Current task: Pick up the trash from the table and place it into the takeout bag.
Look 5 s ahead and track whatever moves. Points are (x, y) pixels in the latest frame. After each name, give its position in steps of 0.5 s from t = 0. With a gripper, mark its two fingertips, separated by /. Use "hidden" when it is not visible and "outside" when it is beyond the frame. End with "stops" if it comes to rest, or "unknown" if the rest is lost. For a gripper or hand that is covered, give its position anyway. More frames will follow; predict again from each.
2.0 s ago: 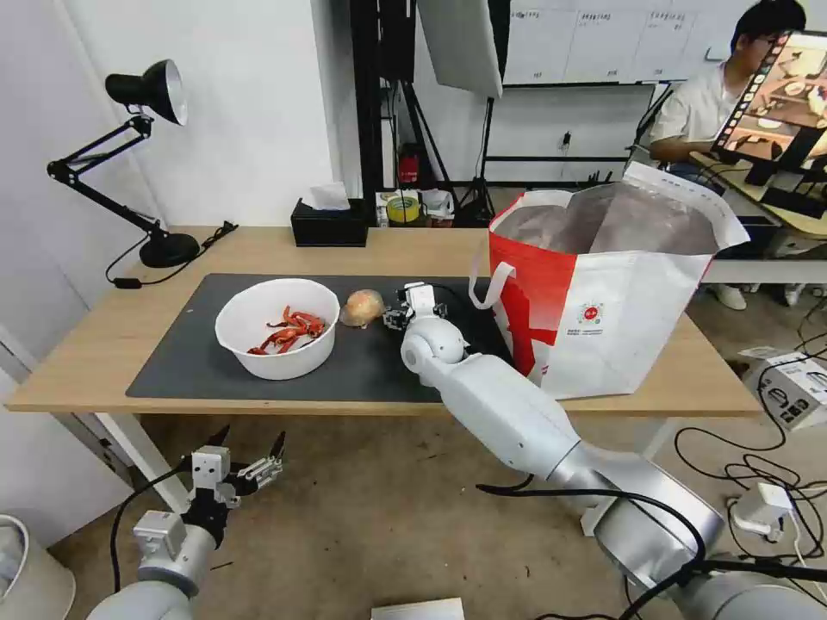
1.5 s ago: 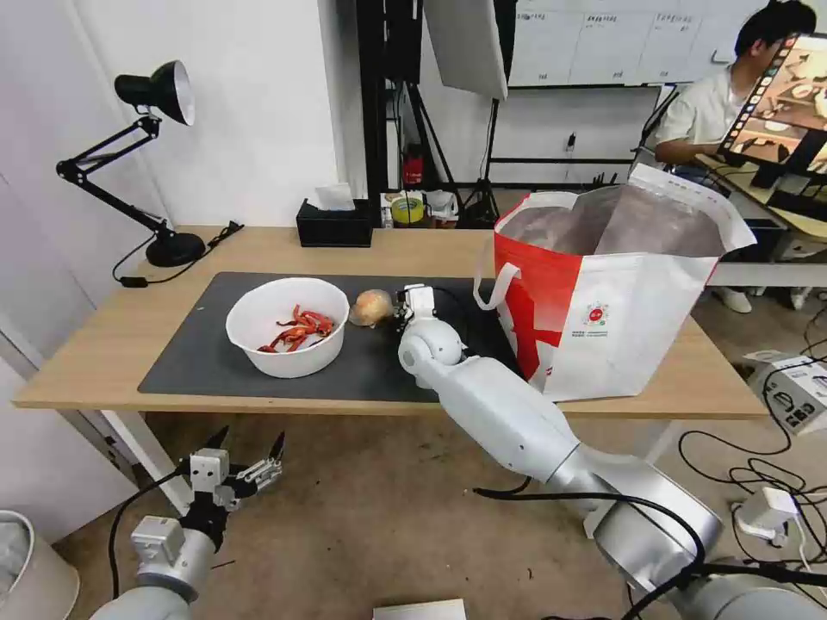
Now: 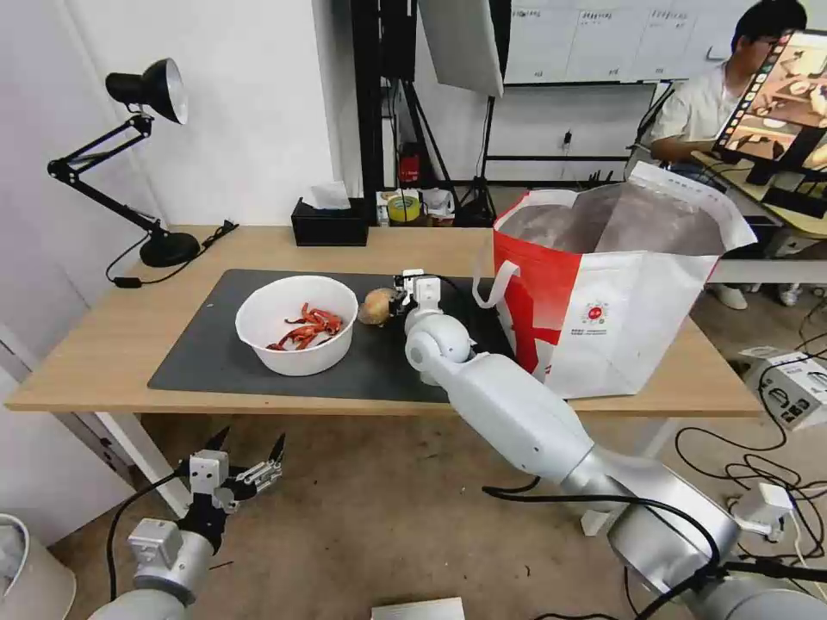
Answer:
crumpled white tissue: hidden hidden hidden (549, 163) (592, 174) hidden hidden hidden hidden hidden hidden
robot's left gripper: (226, 430)/(284, 436) (209, 432)/(271, 435) (197, 432)/(261, 434) (208, 431)/(271, 434) (212, 431)/(275, 435) (212, 429)/(275, 433) (209, 428)/(272, 432) (228, 419)/(289, 425) (219, 423)/(280, 427) (213, 423)/(275, 428) (211, 427)/(273, 432)
robot's right gripper: (402, 290)/(401, 290) (376, 248)/(375, 248) (431, 175)/(430, 175) (552, 168)/(551, 168) (591, 180)/(583, 181) (607, 188)/(562, 189) (546, 186)/(485, 196) (514, 259)/(462, 285) (506, 327)/(455, 351) (517, 387)/(464, 404) (538, 413)/(481, 423)

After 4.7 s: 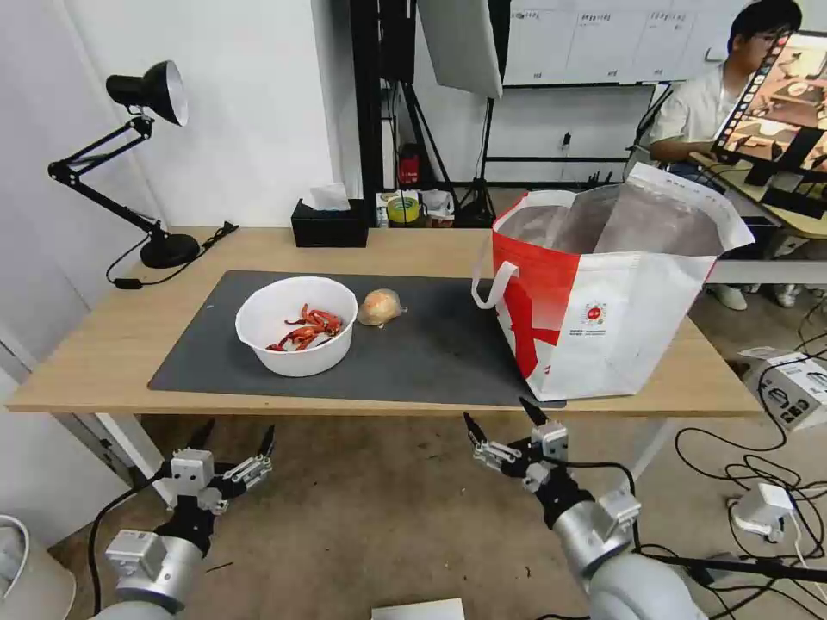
robot's right gripper: (521, 402)/(467, 417) (541, 417)/(484, 425) (544, 415)/(486, 423) (530, 386)/(474, 394) (507, 331)/(456, 343) (480, 307)/(431, 320) (439, 290)/(393, 300) (424, 283)/(381, 292) (409, 283)/(367, 294) (396, 281)/(355, 296) (392, 286)/(352, 301)

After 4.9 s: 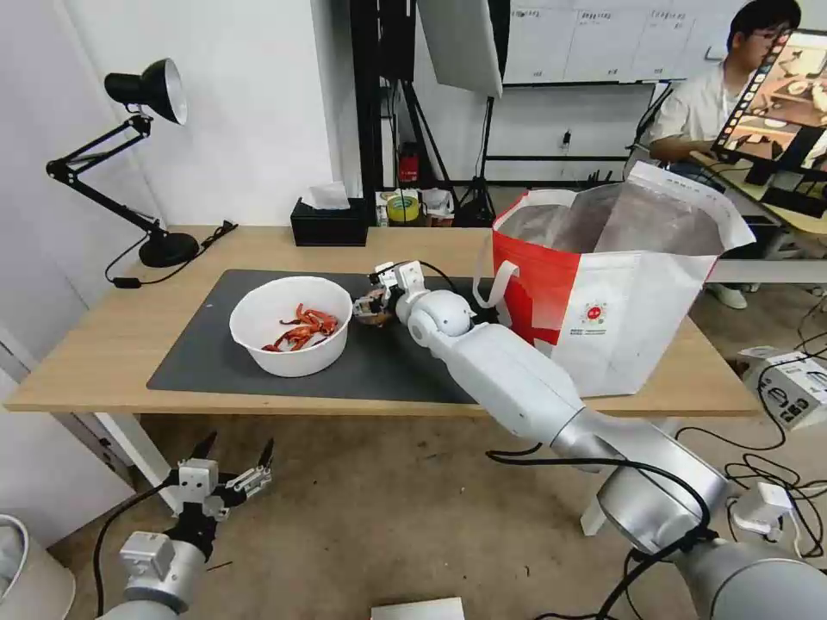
plastic-wrapped bread bun: (373, 306) (373, 306) (373, 306) (381, 305) (385, 293) (393, 276) (440, 219) (506, 188) (569, 171) (600, 192) hidden
robot's left gripper: (214, 436)/(273, 441) (214, 436)/(274, 441) (215, 437)/(274, 442) (216, 437)/(275, 443) (215, 434)/(274, 440) (210, 440)/(270, 445) (210, 444)/(272, 448) (222, 452)/(284, 457) (224, 451)/(287, 456) (232, 449)/(294, 457) (233, 448)/(294, 456)
robot's right gripper: (393, 286)/(353, 301) (390, 292)/(351, 308) (391, 295)/(359, 308) (384, 302)/(373, 306) (384, 290)/(382, 291) (395, 273)/(392, 274) (446, 215)/(443, 216) (509, 186)/(506, 187) (577, 164)/(573, 164) (608, 190)/(597, 190) (627, 197)/(579, 198)

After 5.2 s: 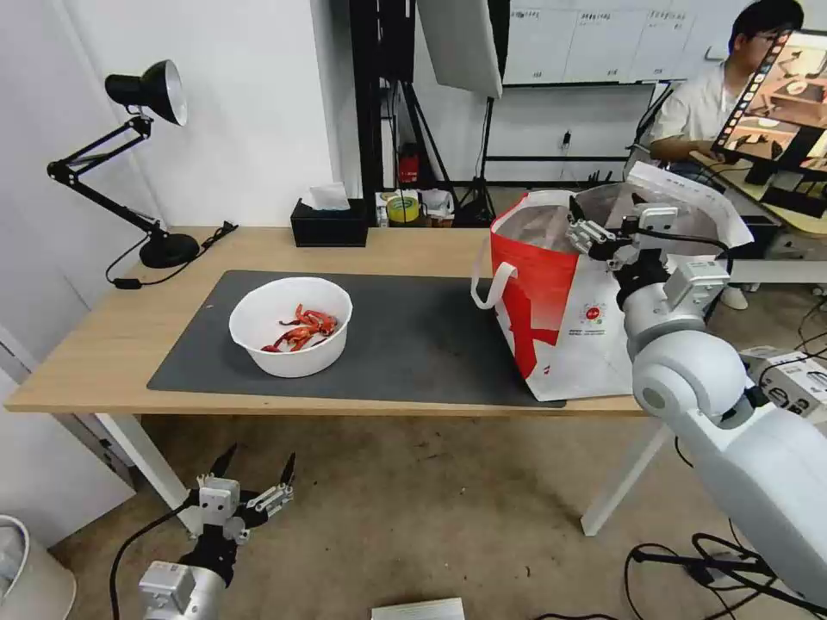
robot's left gripper: (233, 449)/(294, 456) (233, 448)/(294, 455) (225, 445)/(287, 452) (222, 445)/(284, 451) (221, 443)/(283, 449) (219, 443)/(281, 448) (185, 393)/(252, 397) (176, 320)/(241, 327) (186, 319)/(242, 320) (191, 325)/(244, 321) (211, 323)/(261, 318)
robot's right gripper: (635, 197)/(573, 200) (583, 191)/(518, 200) (505, 267)/(446, 292) (512, 331)/(456, 353) (541, 377)/(482, 387) (550, 403)/(490, 410) stops

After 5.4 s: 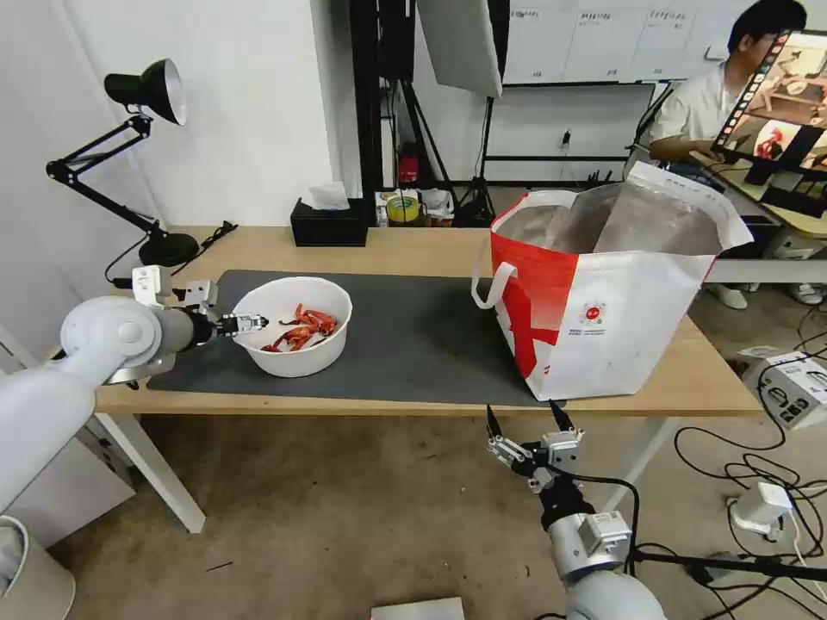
white bowl of crayfish shells: (291, 325) (291, 325) (293, 327) (302, 317) (344, 259) (442, 192) (544, 147) (566, 156) (571, 173) (580, 190) (595, 218)
robot's left gripper: (220, 326)/(268, 320) (229, 330)/(271, 325) (243, 332)/(259, 331) (255, 317)/(255, 317) (294, 241)/(294, 241) (376, 164)/(376, 164) (471, 124)/(472, 124) (493, 134)/(493, 134) (500, 153)/(500, 153) (517, 168)/(517, 168) (536, 190)/(536, 190)

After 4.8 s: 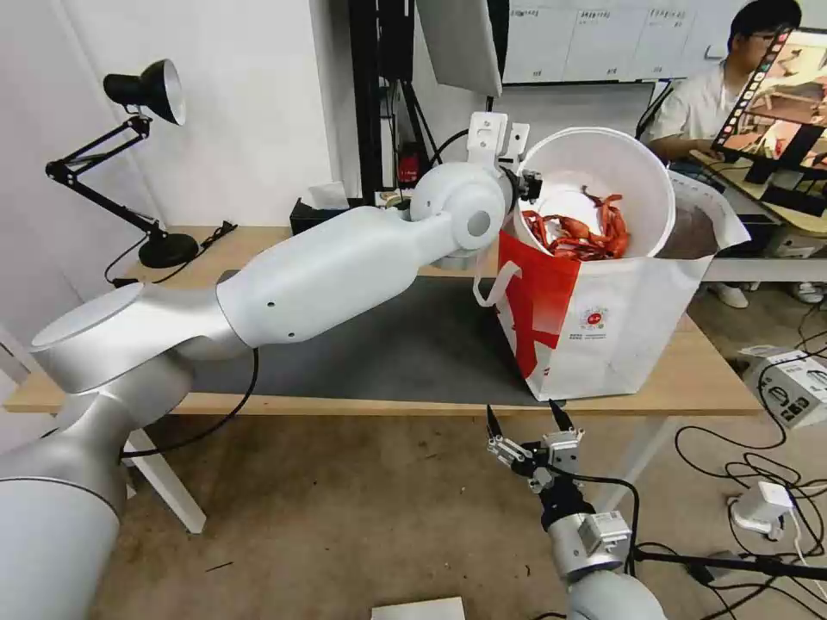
white bowl of crayfish shells: (593, 203) (598, 240) hidden hidden hidden hidden hidden hidden hidden hidden hidden
robot's left gripper: (531, 177)/(531, 177) (535, 211)/(537, 212) (515, 198)/(552, 207) (477, 170)/(538, 182) (433, 157)/(492, 168) (365, 193)/(418, 199) (286, 253)/(338, 260) (262, 290)/(315, 295) (210, 324)/(266, 327) (162, 368)/(224, 366) (146, 412)/(210, 407)

